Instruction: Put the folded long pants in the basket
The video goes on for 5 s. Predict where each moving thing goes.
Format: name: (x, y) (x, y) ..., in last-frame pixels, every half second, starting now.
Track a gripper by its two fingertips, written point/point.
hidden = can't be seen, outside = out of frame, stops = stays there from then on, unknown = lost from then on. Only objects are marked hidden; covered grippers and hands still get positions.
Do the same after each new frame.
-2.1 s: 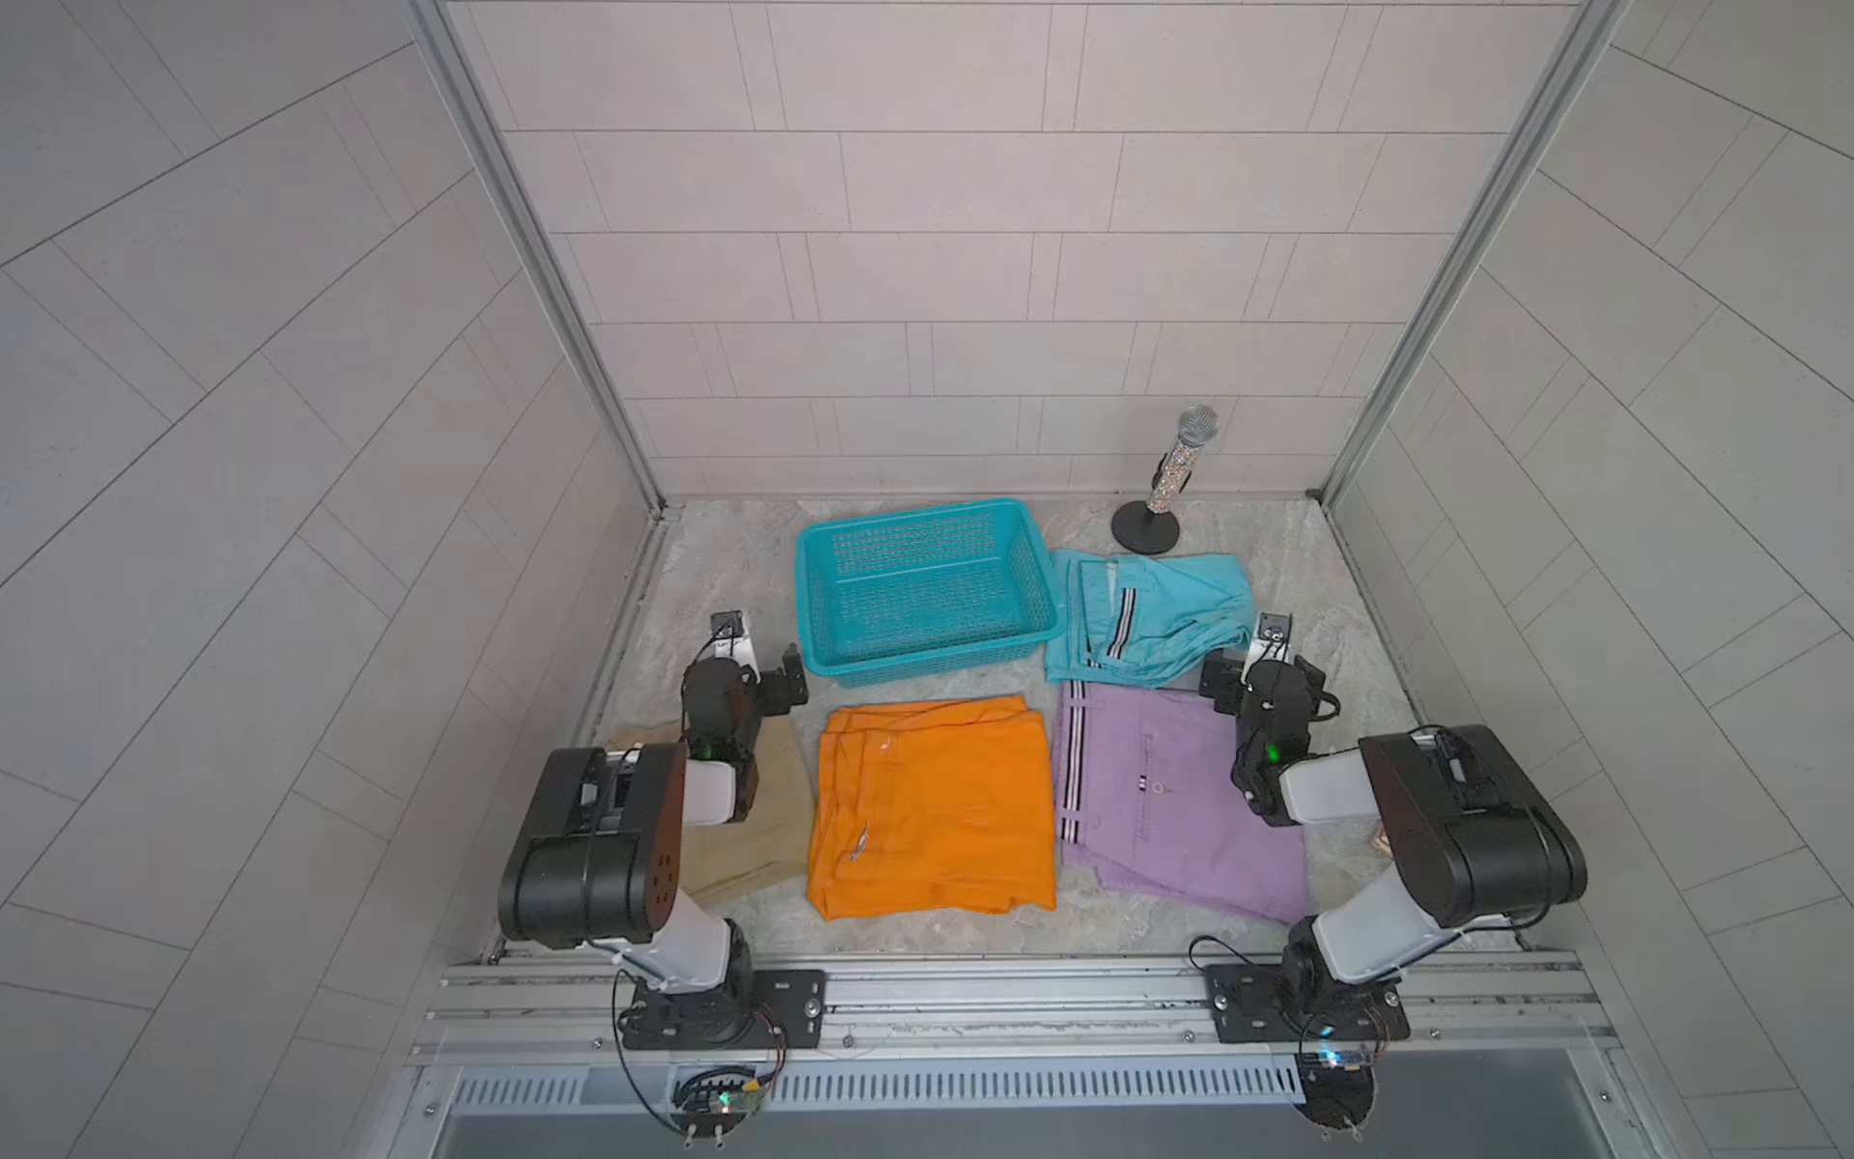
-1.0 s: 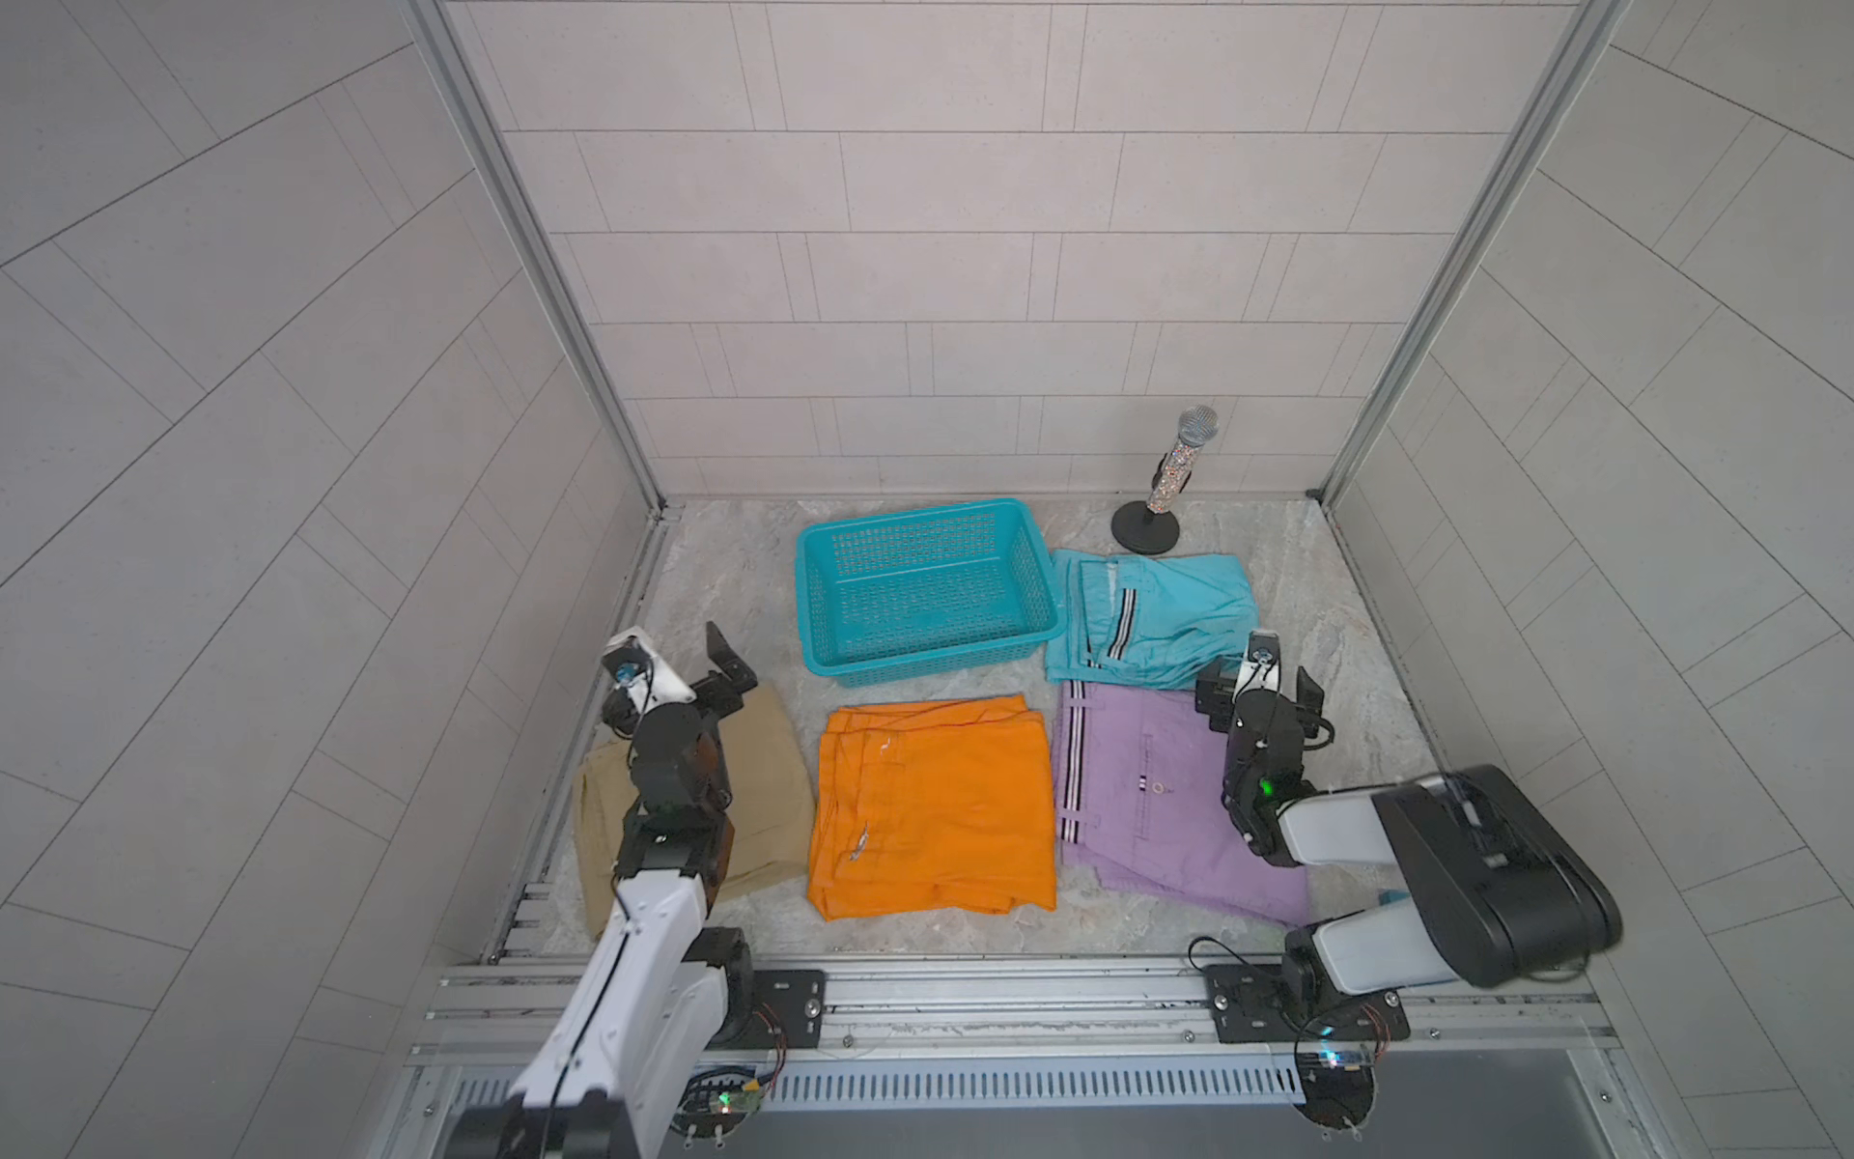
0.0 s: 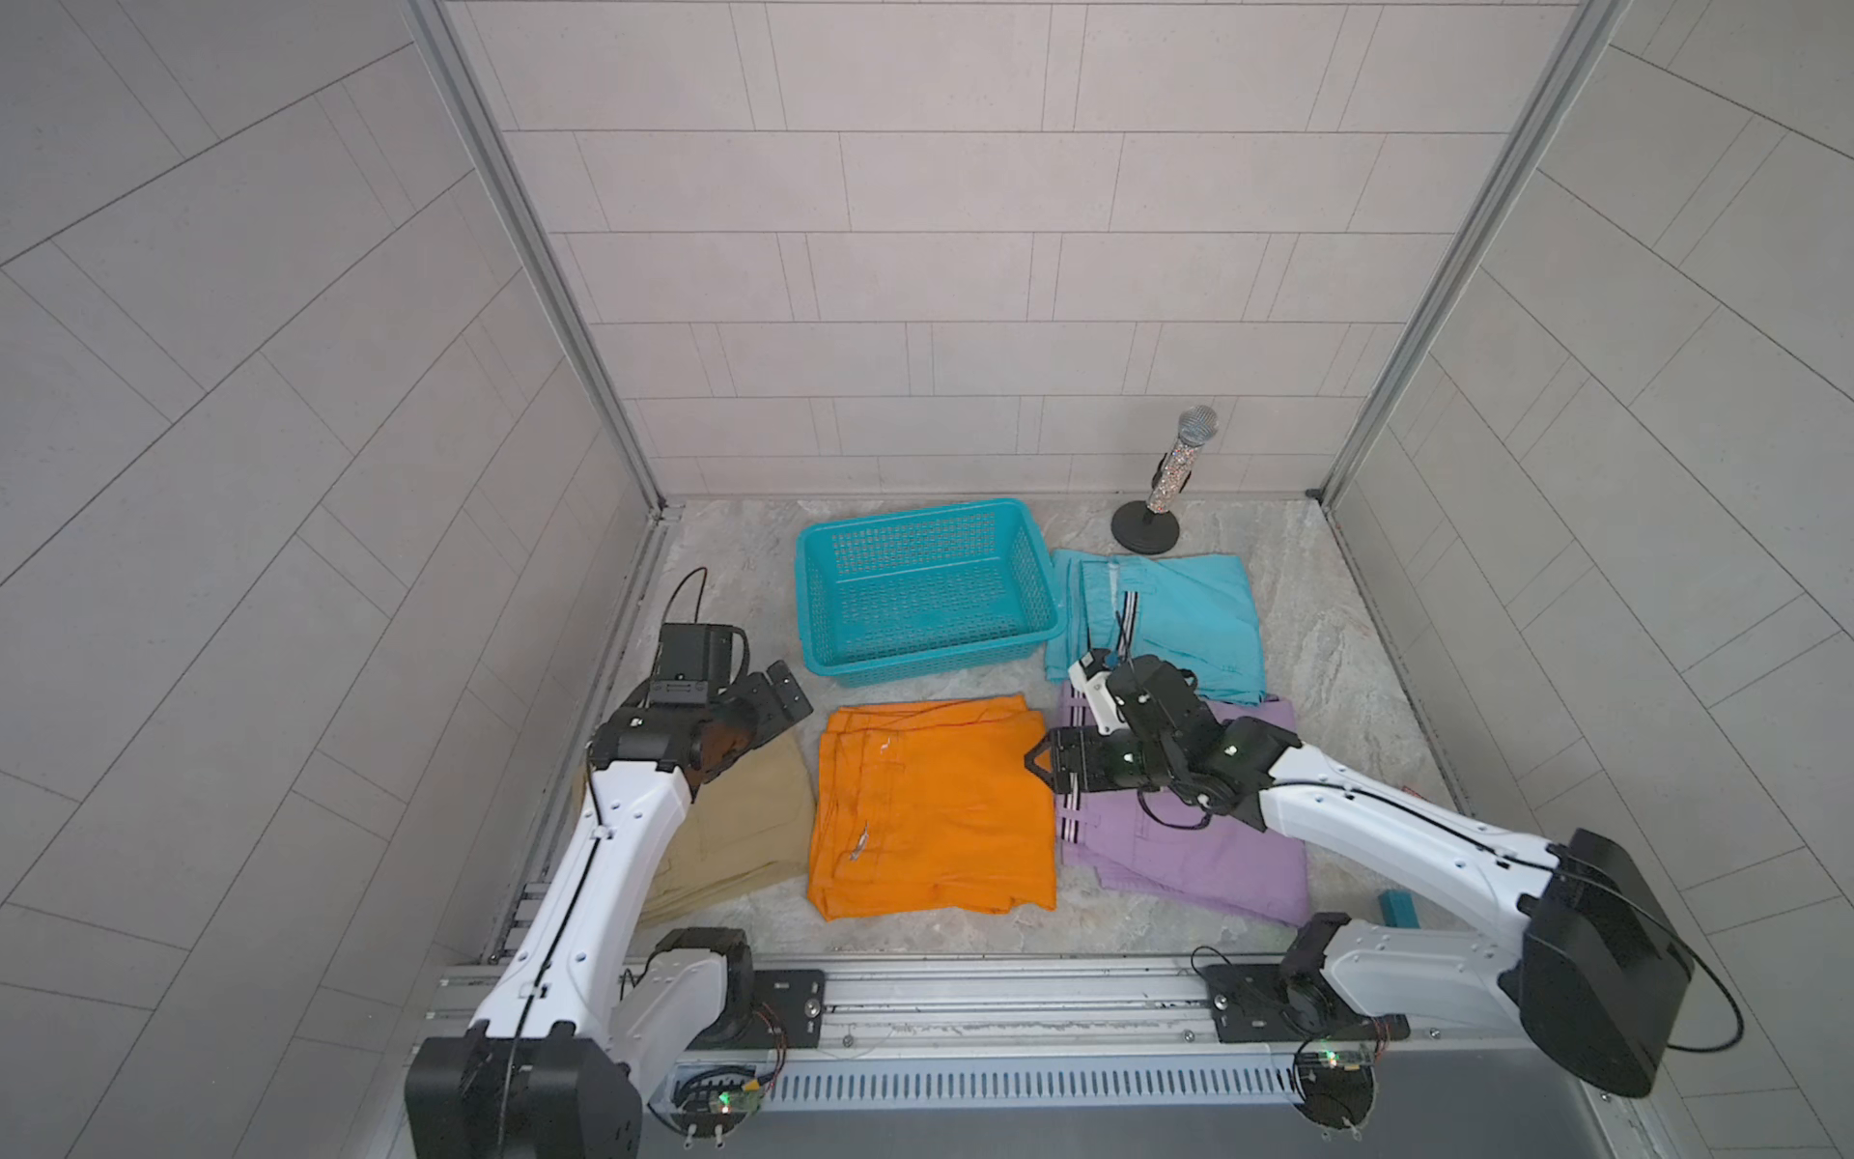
orange folded pants: (933, 806) (933, 806) (933, 806) (944, 804) (967, 799) (965, 797) (958, 756) (944, 630) (934, 573) (930, 588) (929, 602)
purple folded pants: (1185, 797) (1185, 797) (1185, 797) (1191, 796) (1214, 793) stops
left gripper: (779, 661)/(811, 710) (804, 676)/(836, 716) (815, 684)/(850, 722) (829, 692)/(863, 730) (863, 734)/(884, 763) (877, 779)/(881, 789) (873, 734)/(874, 742) (862, 614)/(862, 623) (859, 565)/(859, 572) stops
right gripper: (1049, 730)/(1023, 765) (1022, 739)/(1003, 777) (1017, 742)/(1009, 779) (1028, 747)/(1026, 773) (1050, 761)/(1051, 770) (1043, 759)/(1046, 768) (1043, 716)/(1043, 724) (1027, 586)/(1029, 595) (1003, 526)/(1006, 533) (989, 541)/(991, 547) (984, 550)/(983, 558)

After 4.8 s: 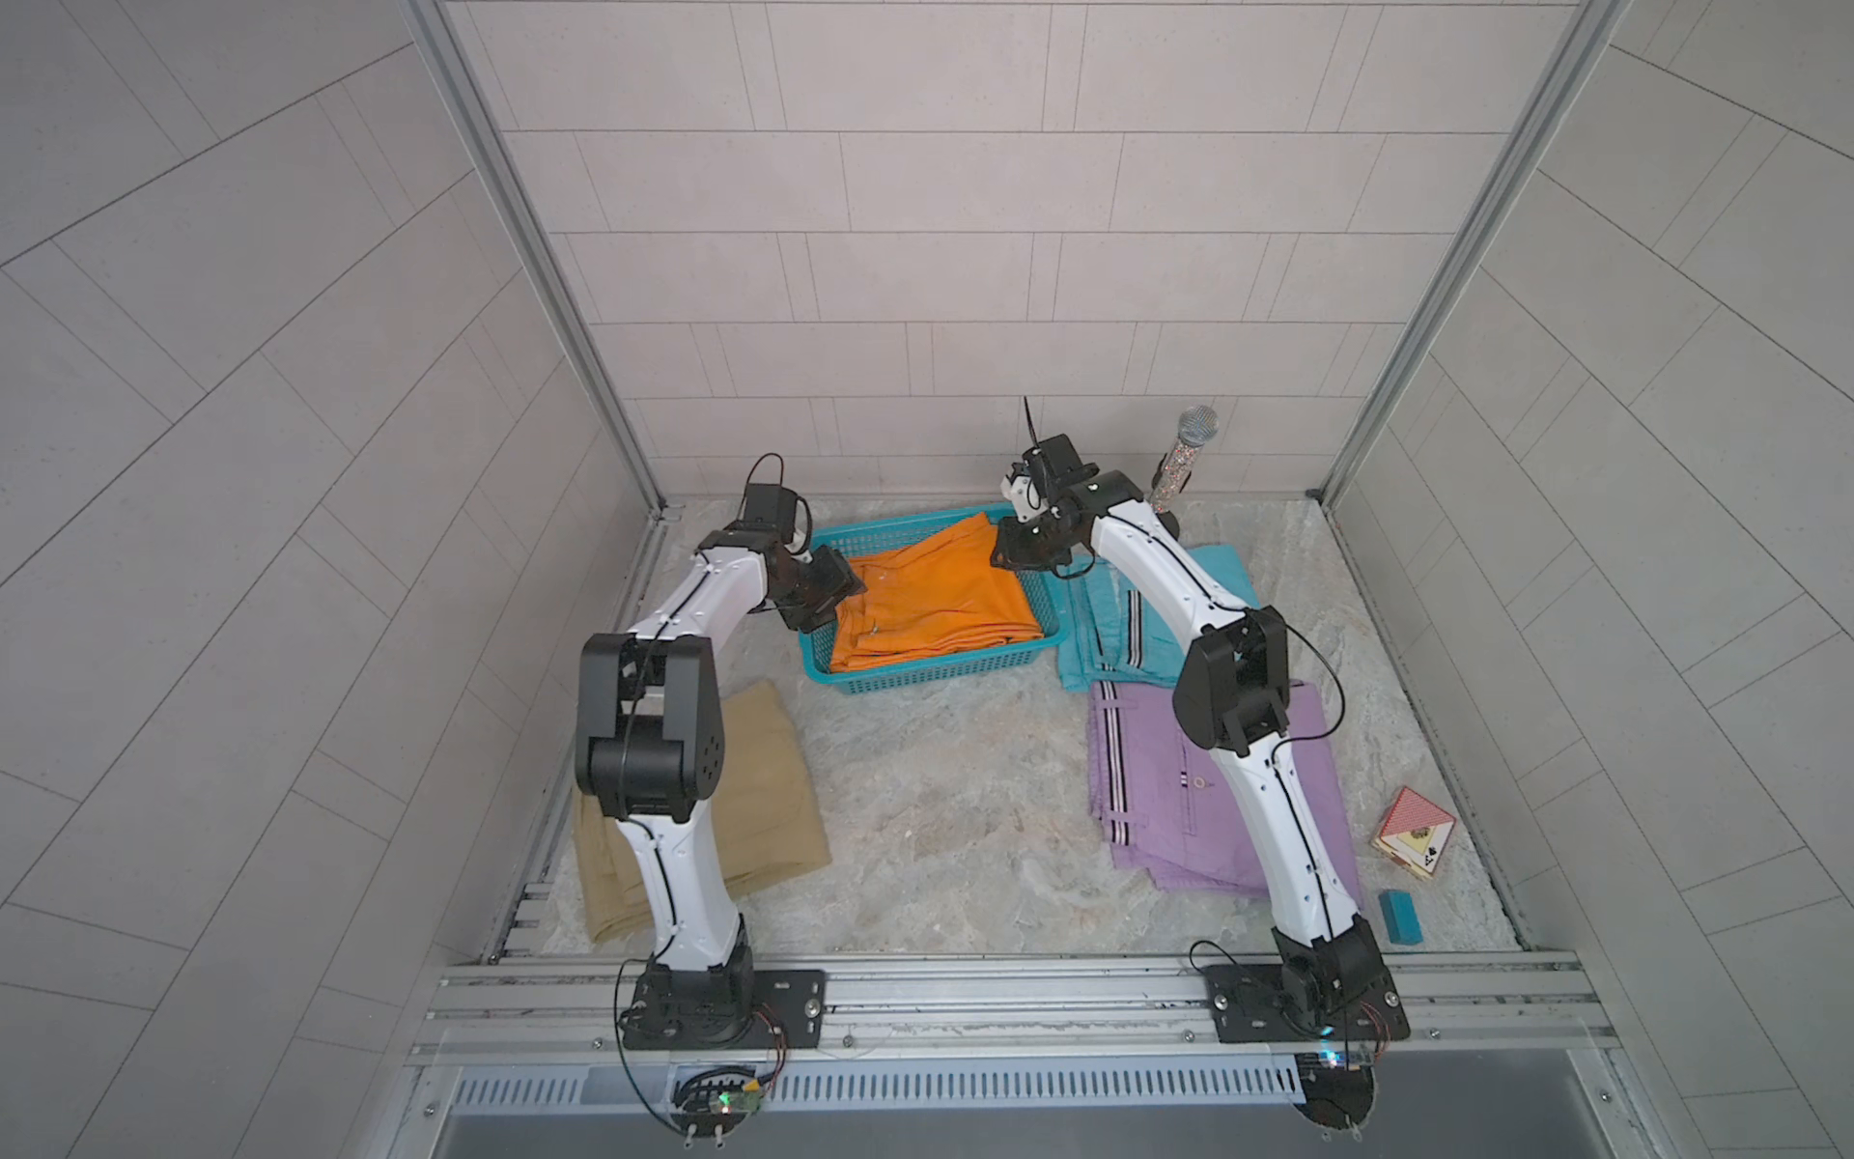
khaki folded pants: (701, 808) (701, 808) (701, 808) (701, 808) (701, 808) (701, 808) (701, 811) (831, 811) (946, 790) (953, 788) (951, 738)
left gripper: (863, 582)/(863, 591) (852, 542)/(860, 553) (881, 614)/(885, 626) (871, 549)/(888, 576) (770, 556)/(805, 598) (714, 643)/(749, 696) (729, 684)/(764, 737) (757, 714)/(792, 761) (832, 740)/(864, 781) (854, 772)/(865, 789) (856, 723)/(858, 732)
right gripper: (991, 556)/(991, 562) (970, 536)/(968, 551) (973, 613)/(972, 625) (965, 584)/(963, 611) (870, 666)/(901, 700) (810, 777)/(815, 819) (765, 783)/(760, 802) (916, 796)/(916, 805) (1027, 789)/(1030, 797) (1032, 786)/(1035, 795) (1030, 733)/(1032, 741)

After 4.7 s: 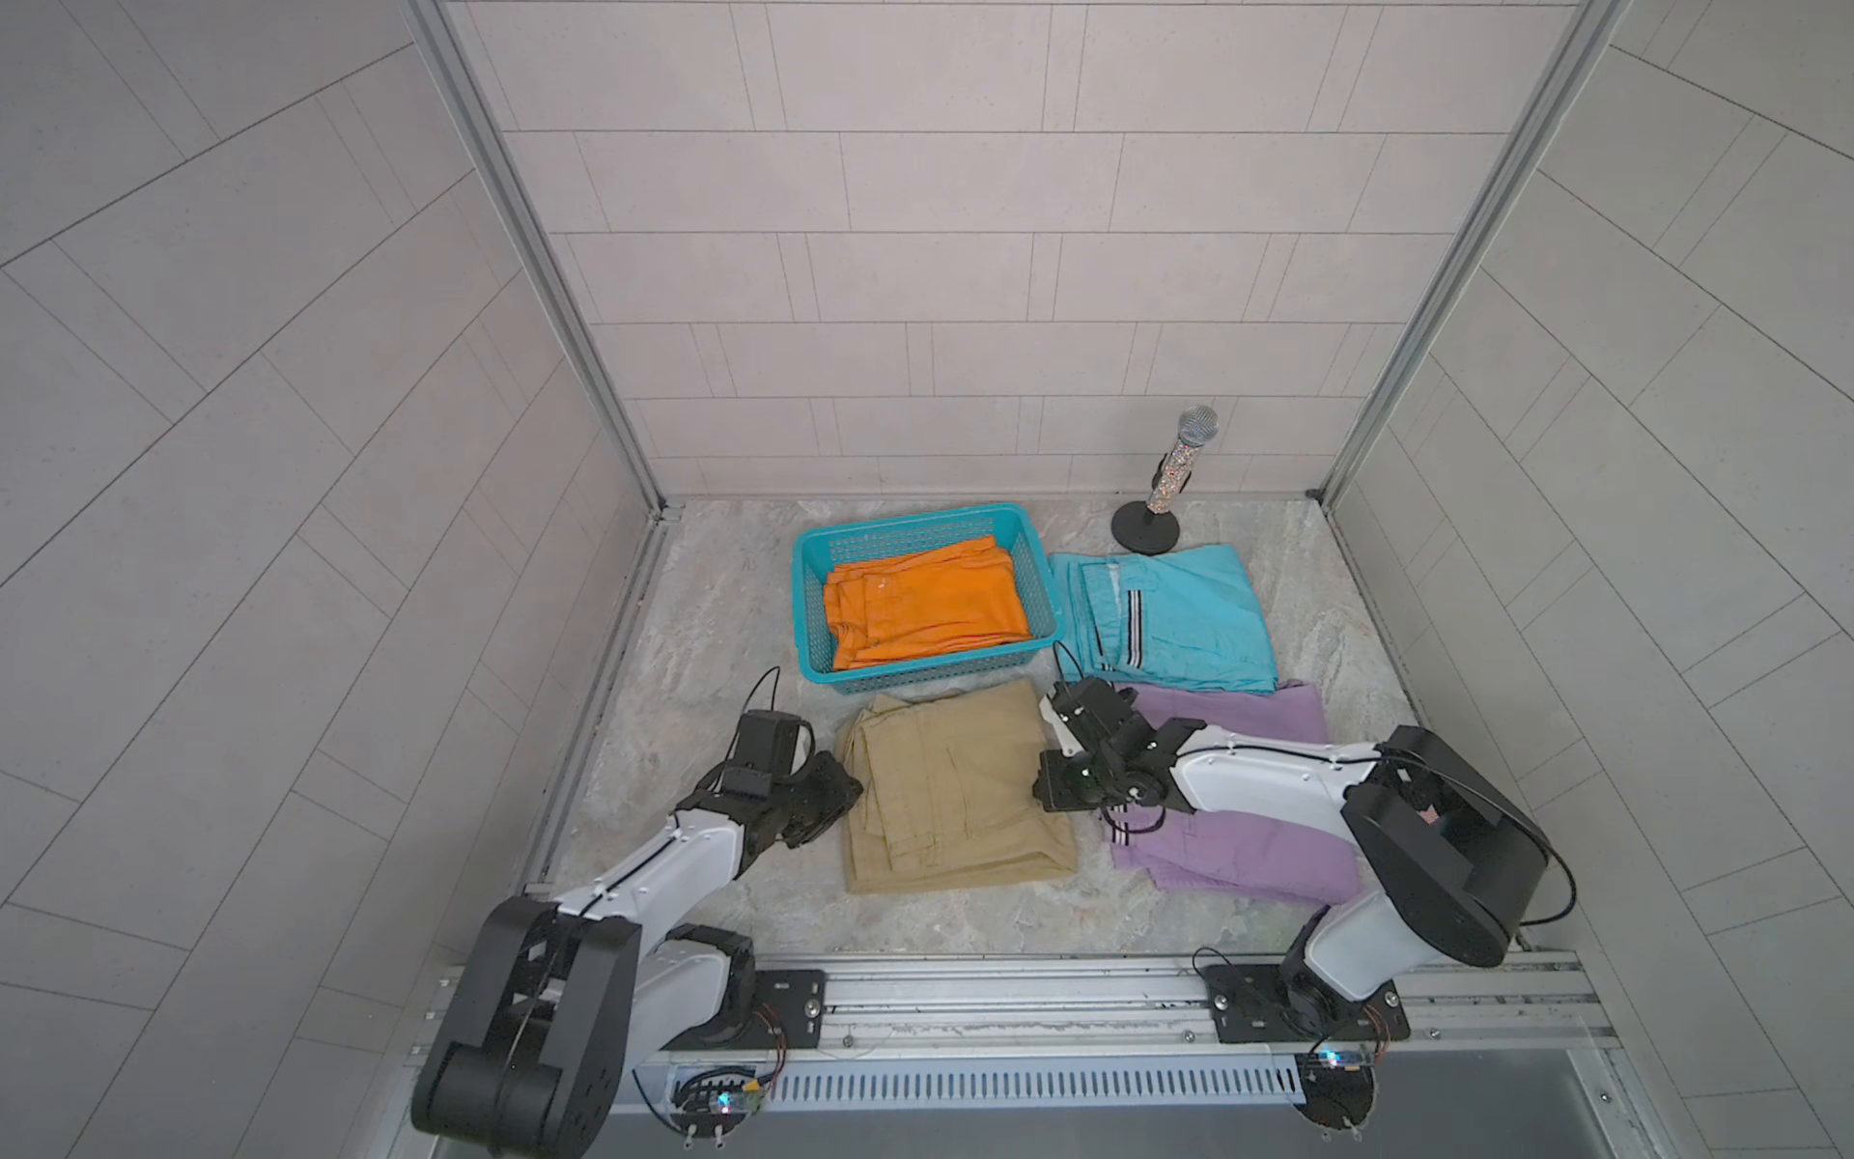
khaki folded pants: (953, 788) (950, 713) (944, 642) (932, 582) (935, 591) stops
left gripper: (860, 782)/(863, 791) (854, 694)/(855, 702) (848, 613)/(848, 621) (844, 555)/(844, 561) (853, 580)/(853, 586) (834, 553)/(846, 574) (860, 592)/(867, 604) (882, 580)/(889, 590) (875, 504)/(884, 516) (878, 545)/(884, 559) (892, 466)/(924, 507)
right gripper: (1031, 785)/(1034, 794) (1030, 707)/(1031, 715) (1021, 629)/(1021, 637) (994, 552)/(994, 561) (1001, 584)/(1001, 593) (1008, 562)/(1005, 588) (992, 591)/(991, 604) (979, 583)/(979, 594) (965, 516)/(965, 527) (953, 551)/(956, 565) (1005, 472)/(997, 501)

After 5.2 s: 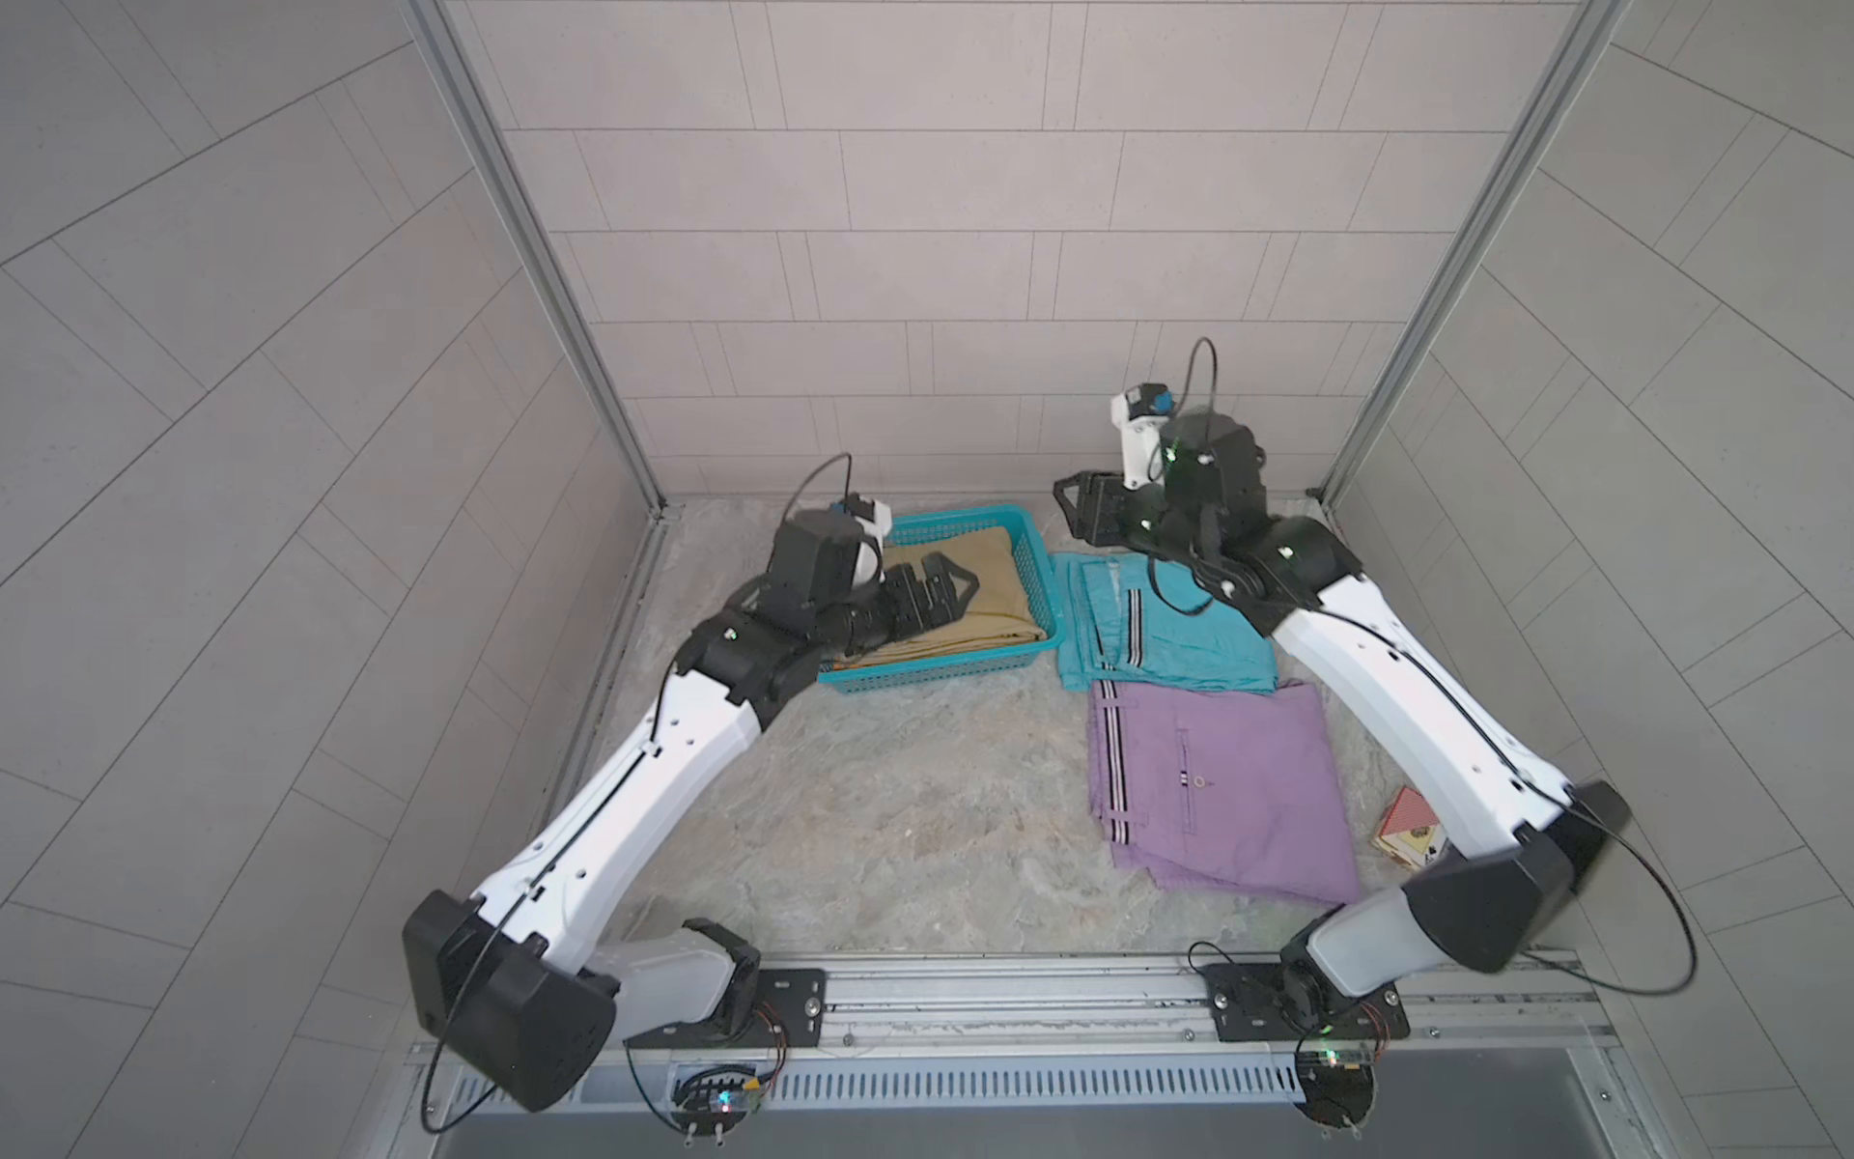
purple folded pants: (1223, 791) (1223, 791) (1223, 791) (1224, 791) (1236, 791) (1155, 798) (1067, 804) (1045, 802) (1037, 803) (1016, 740) (979, 628)
left gripper: (941, 556)/(979, 588) (994, 684)/(1023, 721) (1040, 718)/(1064, 760) (1089, 745)/(1110, 790) (1136, 761)/(1154, 789) (1051, 802)/(1052, 811) (972, 782)/(986, 808) (970, 751)/(997, 785) (973, 768)/(988, 788) (950, 730)/(952, 739) (913, 627)/(914, 634)
right gripper: (1054, 481)/(1069, 527) (1188, 574)/(1191, 623) (1193, 585)/(1197, 634) (1196, 595)/(1202, 644) (1195, 599)/(1202, 647) (1183, 632)/(1193, 675) (1159, 694)/(1143, 729) (1136, 739)/(1107, 768) (1107, 761)/(1096, 778) (1079, 702)/(1079, 711) (1042, 592)/(1042, 600)

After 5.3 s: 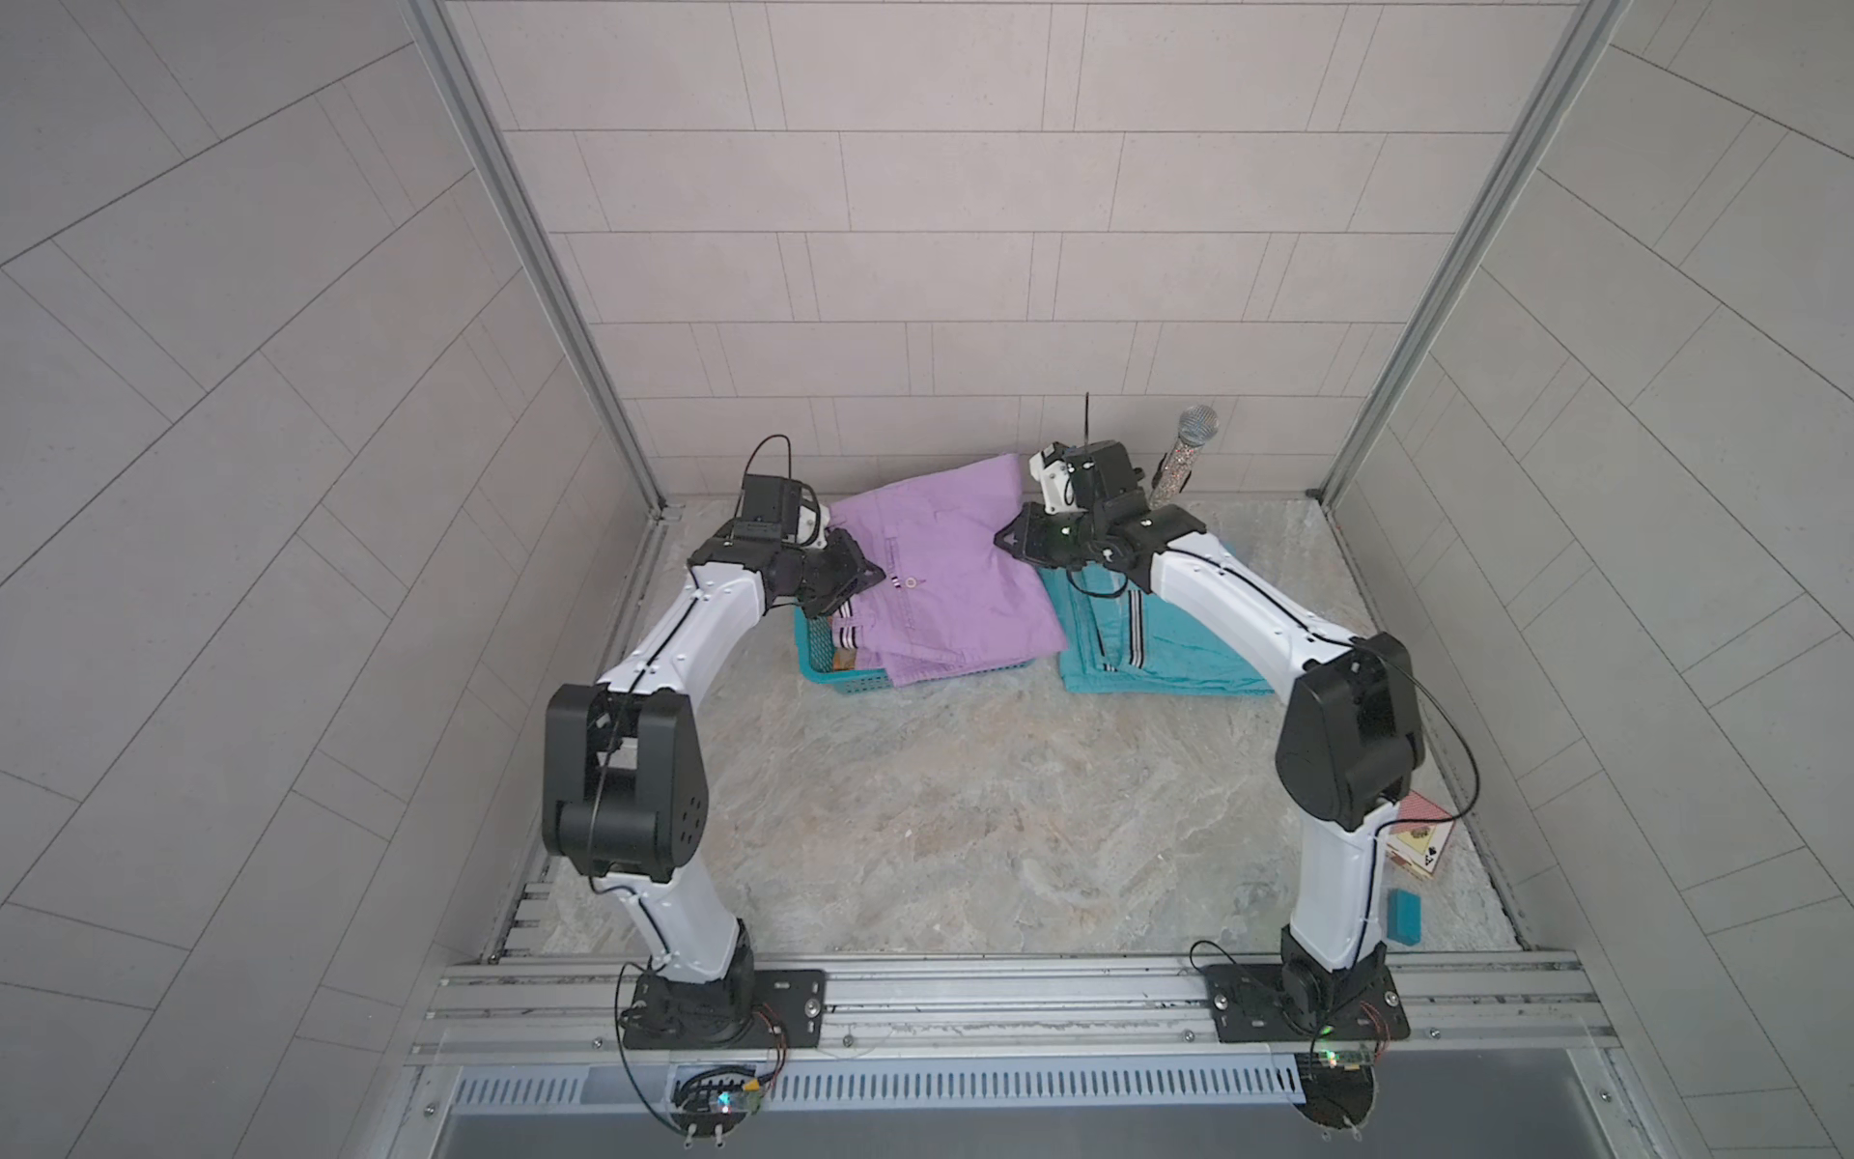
left gripper: (884, 571)/(884, 577) (868, 559)/(879, 577) (857, 541)/(877, 573) (858, 561)/(868, 588) (888, 594)/(895, 606) (875, 496)/(883, 508) (874, 549)/(881, 562) (861, 534)/(880, 560) (838, 555)/(875, 590) (830, 620)/(865, 654) (852, 629)/(886, 662)
right gripper: (994, 536)/(994, 542) (987, 535)/(981, 553) (996, 528)/(983, 555) (990, 540)/(983, 560) (975, 586)/(972, 598) (950, 490)/(948, 502) (949, 541)/(954, 556) (991, 525)/(993, 557) (1090, 542)/(1096, 586) (1162, 648)/(1145, 676) (1159, 661)/(1154, 672)

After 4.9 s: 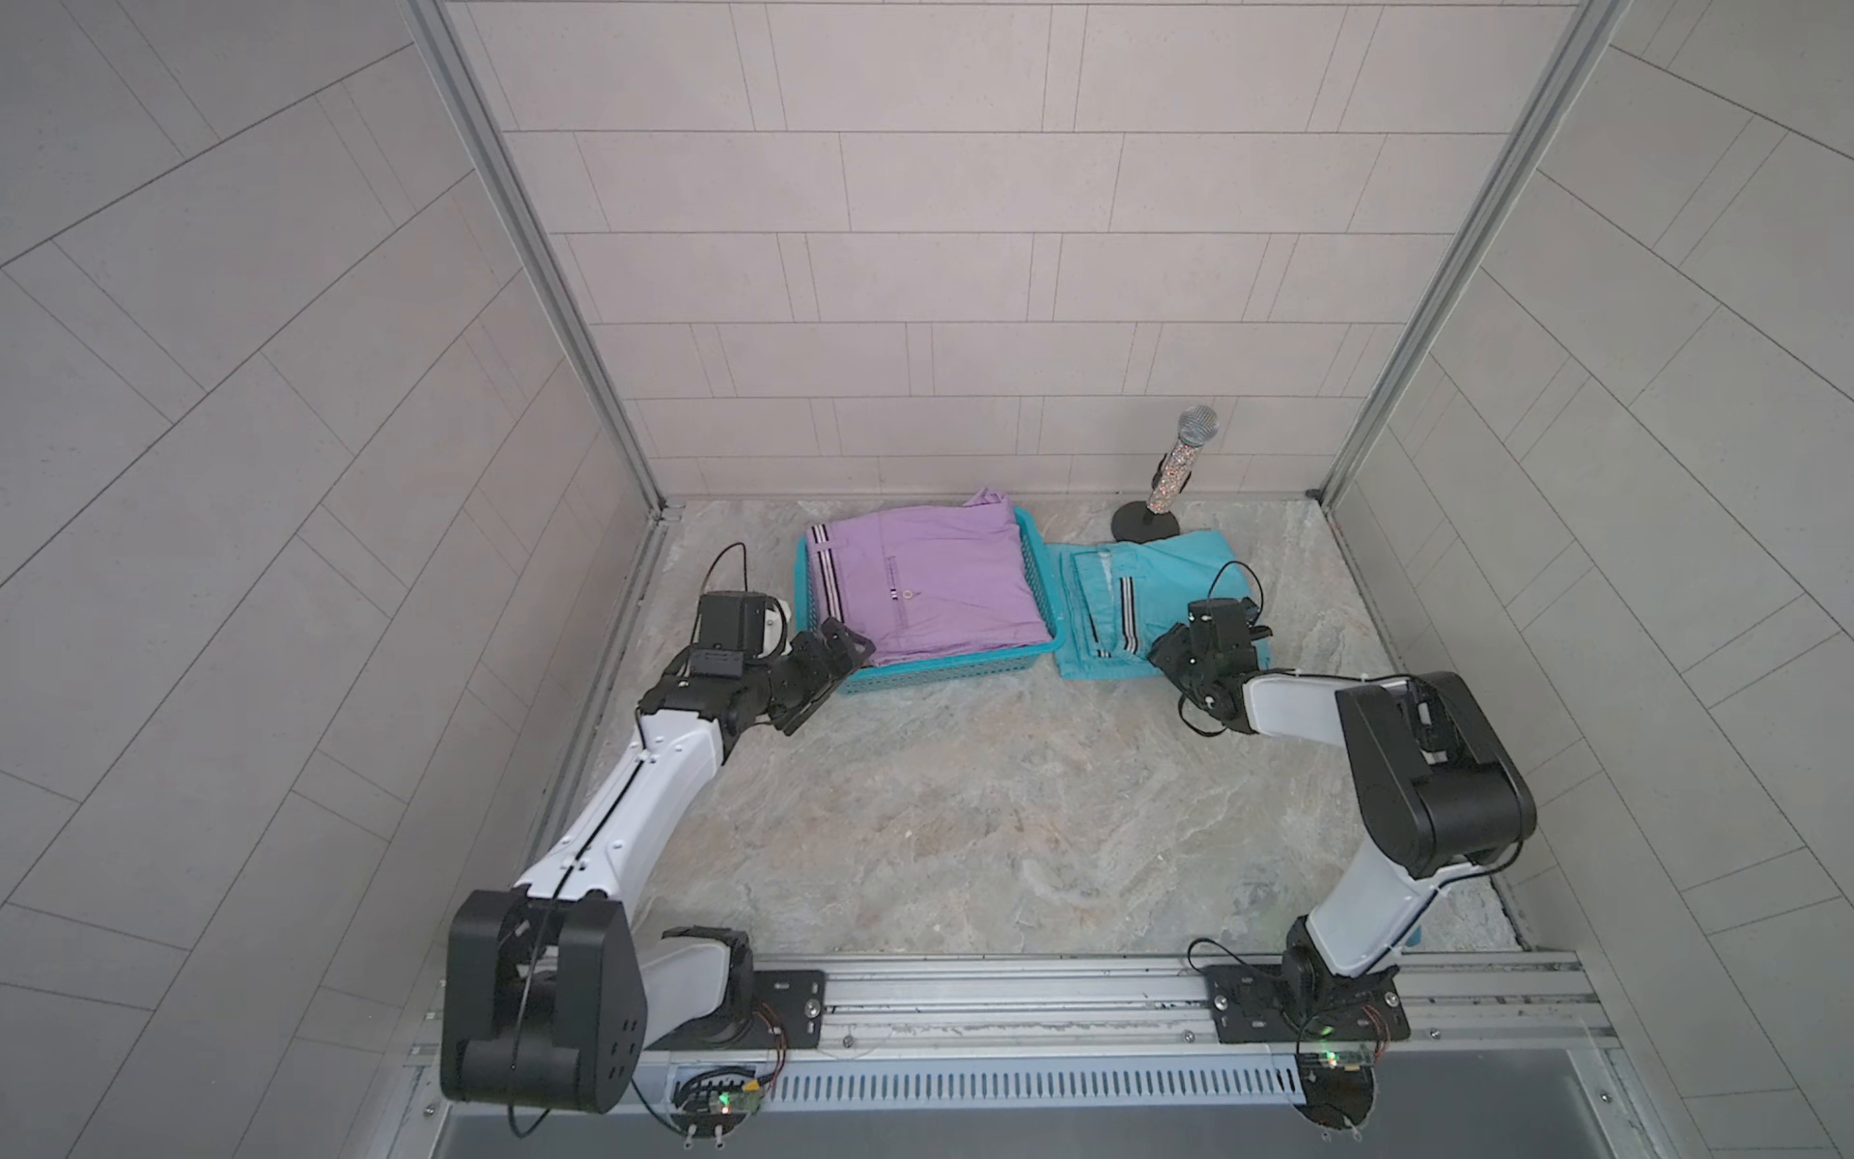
turquoise folded pants: (1156, 606) (1170, 672) (1143, 751) (1077, 763) (1065, 775) (1036, 784) (1005, 794) (994, 796) (983, 804) (990, 725) (956, 595)
left gripper: (837, 620)/(872, 652) (910, 666)/(944, 701) (953, 748)/(988, 785) (983, 749)/(1016, 780) (992, 776)/(999, 787) (956, 779)/(956, 788) (924, 787)/(926, 795) (915, 790)/(915, 799) (913, 786)/(913, 794) (918, 707)/(918, 716) (891, 590)/(891, 598)
right gripper: (1153, 646)/(1147, 658) (1185, 721)/(1182, 730) (1182, 808)/(1179, 817) (1128, 818)/(1125, 827) (1101, 835)/(1093, 849) (1120, 792)/(1142, 837) (1106, 771)/(1100, 808) (1055, 748)/(1031, 773) (1044, 783)/(1042, 794) (1053, 705)/(1053, 714) (1024, 574)/(1024, 583)

